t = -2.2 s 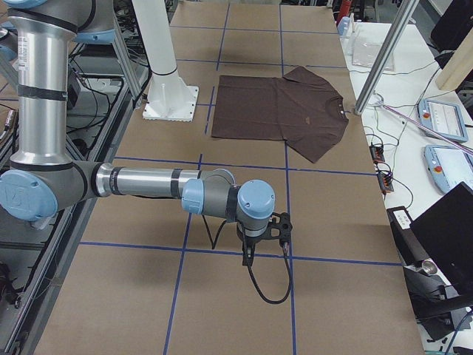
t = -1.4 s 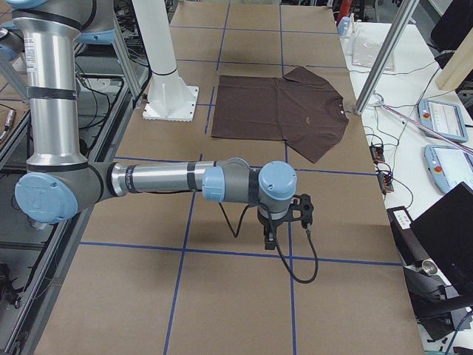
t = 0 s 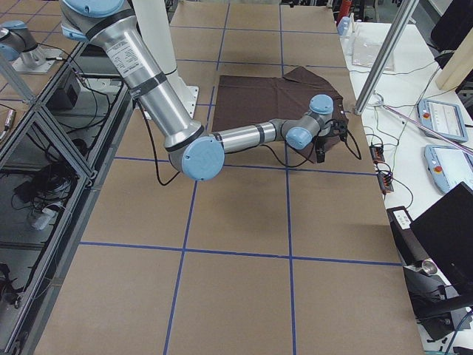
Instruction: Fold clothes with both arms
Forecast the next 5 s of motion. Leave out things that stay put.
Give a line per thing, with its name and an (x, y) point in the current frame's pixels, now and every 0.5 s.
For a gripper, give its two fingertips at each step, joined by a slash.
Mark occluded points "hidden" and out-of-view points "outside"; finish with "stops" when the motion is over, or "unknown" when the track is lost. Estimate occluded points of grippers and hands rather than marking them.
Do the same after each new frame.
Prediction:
robot's left gripper: (296, 1)/(291, 8) (297, 2)/(292, 8) (297, 2)/(292, 8) (297, 2)/(292, 8) (297, 1)/(292, 8) (297, 1)/(293, 8) (297, 1)/(293, 8) (298, 1)/(293, 8) (300, 2)/(295, 8) (300, 21)/(298, 27) (299, 45)/(300, 51)
robot's right gripper: (317, 146)/(320, 162) (313, 147)/(316, 162) (311, 152)/(313, 166) (311, 156)/(313, 166) (313, 157)/(313, 159) (317, 144)/(317, 145) (317, 120)/(317, 120) (312, 118)/(312, 118) (311, 113)/(312, 115) (298, 98)/(300, 111) (285, 108)/(289, 122)

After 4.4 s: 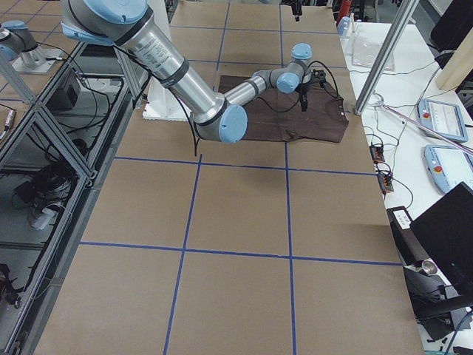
robot's left gripper: (300, 14)/(297, 19) (299, 41)/(299, 47) (301, 51)/(303, 58) (300, 60)/(303, 68) (300, 63)/(303, 71) (301, 64)/(303, 71) (302, 67)/(303, 70) (304, 69)/(304, 69) (311, 74)/(312, 75) (308, 87)/(308, 88) (310, 90)/(310, 91)
robot's right gripper: (303, 101)/(305, 111) (287, 105)/(290, 119) (283, 110)/(289, 124) (283, 110)/(289, 124) (284, 108)/(289, 122) (285, 107)/(291, 121) stops

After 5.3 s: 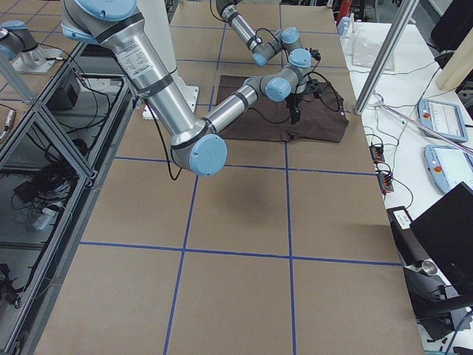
robot's left gripper: (310, 90)/(311, 91) (300, 85)/(303, 89) (284, 61)/(285, 66) (273, 42)/(273, 48) (272, 40)/(271, 45) (272, 39)/(271, 44) (272, 39)/(272, 44) (273, 39)/(272, 44) (273, 38)/(272, 43) (270, 39)/(270, 44) (245, 51)/(249, 55)
robot's right gripper: (288, 108)/(293, 123) (286, 107)/(287, 122) (257, 116)/(255, 131) (224, 124)/(221, 139) (215, 129)/(211, 142) (215, 127)/(211, 140) (215, 129)/(211, 141) (215, 131)/(212, 140) (213, 136)/(213, 137) (214, 132)/(214, 133) (218, 124)/(218, 124)

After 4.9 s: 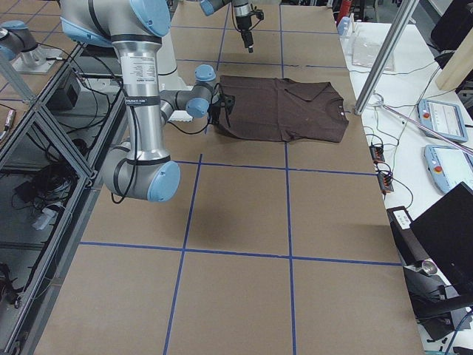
dark brown T-shirt: (280, 109) (281, 109) (281, 109) (282, 109) (282, 109) (282, 109) (282, 109) (282, 109) (282, 108) (270, 106) (262, 107)
robot's left gripper: (248, 48)/(252, 53) (226, 65)/(232, 71) (221, 71)/(227, 78) (221, 72)/(226, 79) (222, 73)/(226, 79) (222, 74)/(226, 79) (223, 76)/(225, 79) (224, 77)/(224, 77) (224, 73)/(224, 73) (216, 65)/(216, 65) (206, 58)/(206, 58)
robot's right gripper: (217, 124)/(217, 125) (221, 121)/(221, 122) (222, 119)/(222, 120) (222, 118)/(222, 119) (223, 117)/(223, 118) (223, 117)/(223, 118) (224, 117)/(224, 118) (224, 117)/(224, 117) (224, 115)/(224, 115) (209, 114)/(209, 115) (195, 114)/(195, 114)

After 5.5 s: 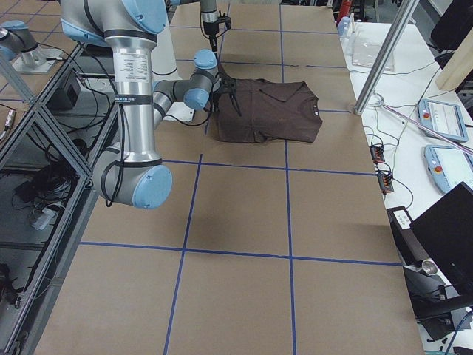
dark brown T-shirt: (265, 109) (273, 110) (280, 110) (285, 109) stops
robot's left gripper: (216, 58)/(216, 58) (246, 55)/(246, 56) (268, 62)/(268, 62) (288, 65)/(288, 65) (297, 67)/(297, 67) (300, 69)/(300, 69) (302, 70)/(302, 70) (303, 70)/(303, 70) (302, 68)/(305, 71) (302, 61)/(307, 68) (301, 56)/(306, 63)
robot's right gripper: (217, 110)/(217, 111) (255, 113)/(255, 113) (286, 118)/(286, 118) (305, 123)/(305, 124) (314, 127)/(314, 127) (318, 127)/(318, 127) (319, 129)/(319, 129) (319, 127)/(319, 128) (315, 125)/(317, 133) (295, 120)/(297, 136) (271, 125)/(272, 140)

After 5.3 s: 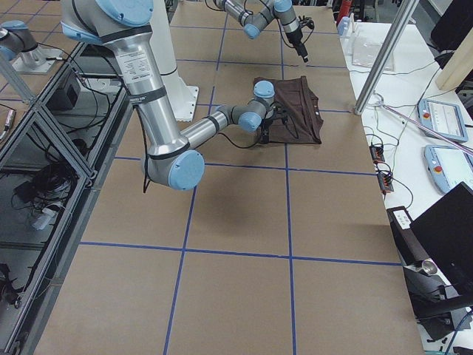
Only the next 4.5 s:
dark brown T-shirt: (287, 111) (287, 111) (286, 112) (264, 123) (237, 127) (234, 128) stops
robot's left gripper: (300, 55)/(306, 62) (300, 56)/(306, 62) (300, 56)/(306, 62) (299, 55)/(305, 61) (293, 57)/(299, 63) (279, 64)/(285, 70) (242, 81)/(248, 87) (236, 88)/(242, 94) (239, 88)/(245, 93) (240, 89)/(245, 94)
robot's right gripper: (265, 128)/(266, 143) (263, 133)/(264, 144) (260, 136)/(260, 137) (227, 136)/(227, 137) (187, 134)/(187, 135) (187, 116)/(186, 125) (213, 97)/(212, 114) (222, 92)/(221, 109) stops

